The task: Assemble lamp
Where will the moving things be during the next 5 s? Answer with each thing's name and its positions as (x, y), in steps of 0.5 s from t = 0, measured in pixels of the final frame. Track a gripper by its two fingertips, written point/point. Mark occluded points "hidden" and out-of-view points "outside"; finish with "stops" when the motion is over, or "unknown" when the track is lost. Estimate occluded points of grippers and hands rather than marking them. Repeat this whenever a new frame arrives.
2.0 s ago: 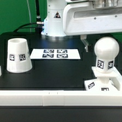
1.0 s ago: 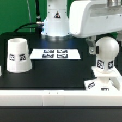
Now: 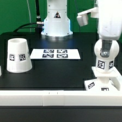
gripper: (105, 56)/(102, 50) (111, 58)/(98, 51) (116, 57)/(97, 51) (113, 57)/(99, 51) (111, 57)/(99, 51) (104, 57)/(104, 52) (101, 56)/(112, 52) (98, 55)/(115, 53) (94, 54)/(116, 54) (94, 54)/(118, 55) (97, 53)/(119, 57)

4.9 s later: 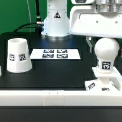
white lamp bulb: (107, 55) (105, 54) (104, 54) stops
white lamp base: (103, 83) (102, 82) stops
gripper: (97, 53)/(119, 56) (100, 52)/(117, 57) (100, 52)/(118, 57) (99, 47)/outside (96, 48)/outside (82, 42)/(106, 40) (74, 42)/(98, 40) (52, 38)/(73, 35) (37, 37)/(58, 35) (28, 37)/(48, 35) (17, 38)/(37, 35)

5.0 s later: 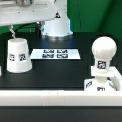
white conical lamp shade: (19, 56) (19, 56) (19, 56) (19, 55) (28, 51) (55, 38) (65, 30) (75, 21) (93, 14) (107, 23) (108, 40)
gripper: (17, 38)/(37, 35) (16, 45)/(36, 42) (20, 46)/(32, 44) (26, 45)/(27, 44) (34, 44)/(35, 43) (65, 25)/(66, 25) (79, 13)/(81, 12) (81, 10)/(83, 10) outside outside outside

